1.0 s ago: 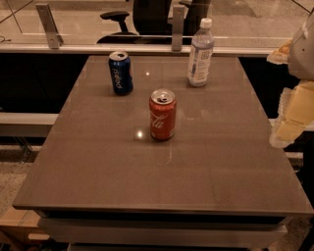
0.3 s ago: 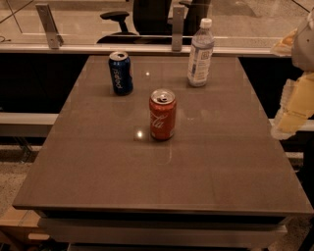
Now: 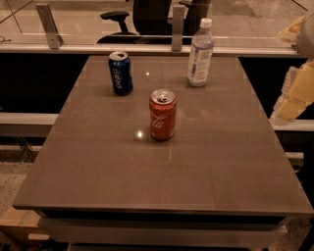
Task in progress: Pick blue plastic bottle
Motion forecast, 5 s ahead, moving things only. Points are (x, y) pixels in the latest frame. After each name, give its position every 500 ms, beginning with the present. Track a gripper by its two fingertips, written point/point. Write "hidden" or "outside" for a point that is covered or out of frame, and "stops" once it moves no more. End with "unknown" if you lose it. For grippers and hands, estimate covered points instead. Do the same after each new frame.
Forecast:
robot gripper: (277, 121)/(279, 37) (272, 100)/(283, 28) (266, 83)/(285, 23) (253, 78)/(277, 28) (238, 78)/(268, 34) (227, 80)/(261, 39) (226, 80)/(262, 40) (221, 77)/(260, 41) (211, 71)/(251, 39) (204, 71)/(242, 41) (197, 71)/(233, 44)

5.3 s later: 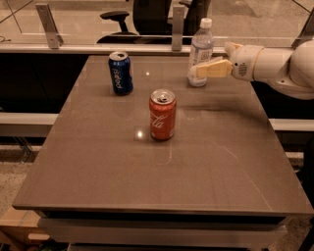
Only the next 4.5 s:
clear plastic bottle with blue label: (201, 55) (201, 55) (201, 55) (201, 55) (201, 55) (202, 55) (205, 50) (209, 40) (213, 28) (216, 20)
robot gripper: (192, 72)/(227, 45) (190, 67)/(223, 42) (186, 64)/(216, 38) (182, 61)/(210, 38) (184, 54)/(197, 42) (186, 53)/(196, 44) (189, 49)/(198, 40) (192, 41)/(201, 31) (196, 29)/(205, 19) (198, 21)/(208, 11)

